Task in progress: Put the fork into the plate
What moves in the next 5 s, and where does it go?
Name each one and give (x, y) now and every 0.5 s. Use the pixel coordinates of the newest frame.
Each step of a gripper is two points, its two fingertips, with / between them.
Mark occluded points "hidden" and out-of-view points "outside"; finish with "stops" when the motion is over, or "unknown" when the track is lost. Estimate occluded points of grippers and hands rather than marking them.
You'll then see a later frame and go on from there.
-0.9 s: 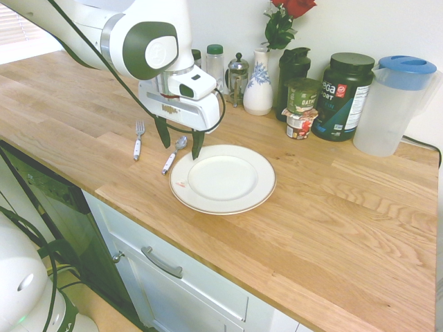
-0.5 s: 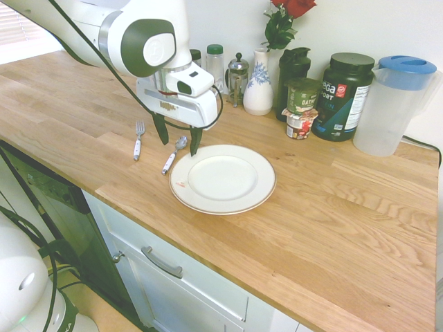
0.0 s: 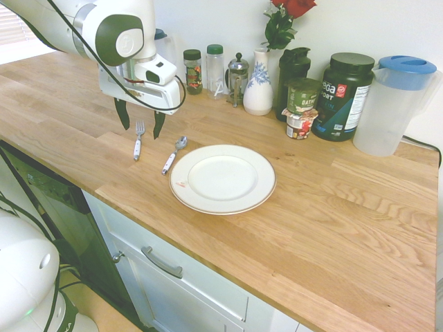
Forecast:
fork with white handle: (138, 140) (138, 140) (138, 140) (137, 141) (135, 142) (140, 134) (165, 116) (197, 129) (202, 157) (202, 166) (202, 169)
robot gripper: (127, 130)/(154, 139) (115, 142)/(146, 149) (113, 147)/(142, 151) (118, 152)/(137, 153) (123, 154)/(132, 154) (131, 146)/(137, 147) (155, 130)/(163, 131) (186, 143)/(193, 144) (190, 170)/(198, 172) (190, 179)/(198, 181) (190, 183)/(197, 184)

